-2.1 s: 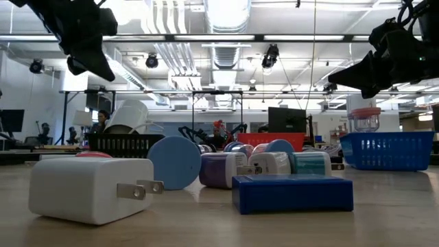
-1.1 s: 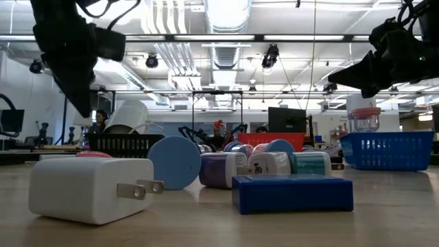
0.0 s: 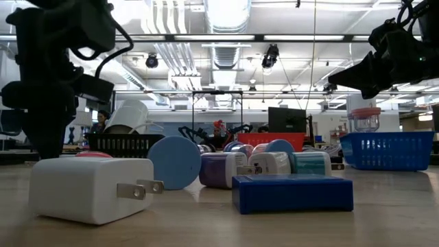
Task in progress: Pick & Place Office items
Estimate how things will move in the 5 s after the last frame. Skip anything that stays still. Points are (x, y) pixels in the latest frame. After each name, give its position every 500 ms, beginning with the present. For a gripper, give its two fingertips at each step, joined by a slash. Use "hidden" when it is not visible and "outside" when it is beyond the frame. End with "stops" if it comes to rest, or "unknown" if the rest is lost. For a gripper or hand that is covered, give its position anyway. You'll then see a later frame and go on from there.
small white charger: (58, 167) (58, 167) (72, 100) (85, 46) (90, 46) (95, 45) (95, 49) (95, 49) (95, 44) (96, 39) hidden
robot's left gripper: (59, 162)/(53, 169) (56, 173)/(49, 177) (56, 157)/(45, 155) (102, 47)/(89, 32) (110, 28)/(101, 15) (108, 53)/(103, 43) (106, 60)/(100, 51) (105, 61)/(99, 52) (105, 61)/(99, 52) (107, 56)/(102, 46) (119, 11)/outside

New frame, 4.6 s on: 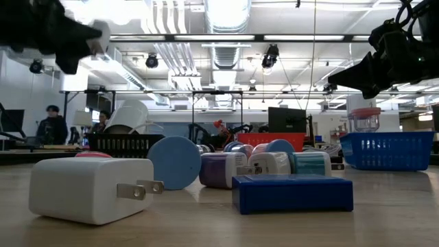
small white charger: (96, 38) hidden hidden hidden (153, 55) (144, 98) (139, 126) hidden hidden hidden hidden
robot's left gripper: (107, 46)/(102, 35) (124, 6)/outside (141, 0)/outside (154, 25)/(155, 18) (158, 67)/(158, 64) (150, 110)/(148, 111) (137, 143)/(136, 145) (138, 157)/(136, 161) (138, 162)/(135, 166) (139, 155)/(133, 161) (145, 120)/(138, 118)

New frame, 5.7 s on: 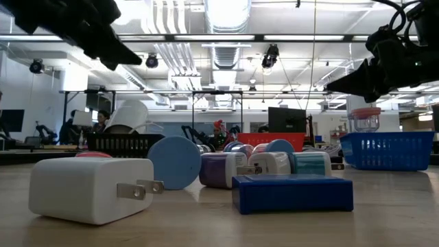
robot's left gripper: (142, 63)/(141, 63) (139, 72)/(139, 72) (129, 83)/(128, 83) (127, 78)/(126, 78) (130, 72)/(130, 72) (132, 73)/(132, 73) (131, 77)/(131, 77) (131, 81)/(130, 81) stops
robot's right gripper: (326, 88)/(326, 88) (326, 88)/(326, 88) (325, 79)/(325, 79) (325, 77)/(325, 77) (323, 51)/(323, 51) (321, 55)/(321, 55) (314, 51)/(314, 51) (314, 39)/(314, 39) (321, 40)/(321, 40) (307, 59)/(307, 59) (285, 60)/(285, 60)

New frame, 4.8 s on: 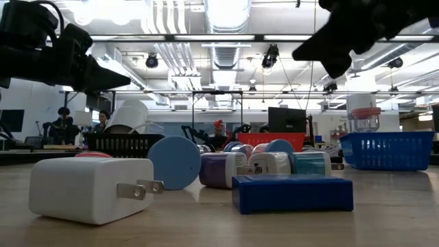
hourglass with blue caps: (261, 157) (261, 157) (261, 157) (261, 157) (261, 157) (260, 157) (257, 156) (249, 125) (241, 97) (239, 60) (238, 31)
robot's left gripper: (130, 82)/(130, 81) (130, 84)/(130, 83) (130, 83)/(130, 83) (130, 84)/(130, 83) (130, 84)/(130, 83) (130, 84)/(130, 84) (130, 84)/(130, 84) (130, 86)/(130, 85) (121, 73)/(120, 72) (137, 46)/(136, 43) (179, 16)/outside
robot's right gripper: (291, 58)/(291, 58) (282, 67)/(283, 69) (258, 77)/(271, 90) (260, 124)/(281, 131) (264, 159)/(286, 158) (264, 163)/(282, 162) (270, 170)/(283, 168) (272, 135)/(277, 135) (273, 114)/(270, 110) (263, 73)/(259, 69) (265, 41)/(262, 40)

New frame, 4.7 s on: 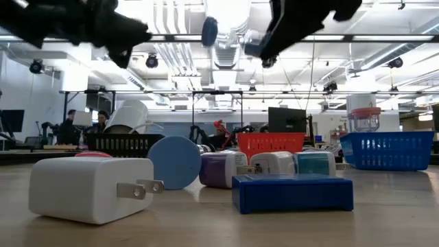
hourglass with blue caps: (239, 38) (238, 27) (237, 15) (235, 8) (232, 10) (230, 12) (228, 13) (227, 11) (216, 5) (187, 0) (169, 0)
robot's left gripper: (153, 36)/(149, 28) (197, 7)/outside (217, 21)/(206, 0) (218, 18)/outside (221, 17)/outside (218, 19)/(211, 8) (220, 19)/(210, 3) (218, 15)/(211, 4) (211, 6)/outside outside (160, 7)/outside
robot's right gripper: (263, 57)/(260, 54) (267, 42)/(262, 42) (263, 20)/(258, 25) (260, 23)/(256, 28) (258, 29)/(254, 33) (253, 25)/(249, 30) (253, 26)/(249, 30) (252, 26)/(248, 31) (250, 17)/(246, 25) outside outside

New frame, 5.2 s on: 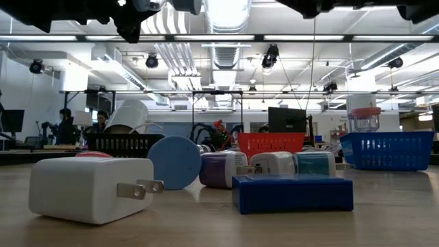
hourglass with blue caps: (167, 0) (177, 0) hidden hidden hidden hidden hidden hidden hidden (324, 16) (324, 16)
robot's left gripper: (160, 6)/outside (170, 6)/outside outside outside outside outside outside (140, 15)/(125, 3) (119, 23)/(118, 22) (114, 34)/(113, 33) (113, 37)/(113, 37)
robot's right gripper: outside outside outside outside outside outside outside outside outside (338, 10)/(330, 24) (337, 9)/(330, 23)

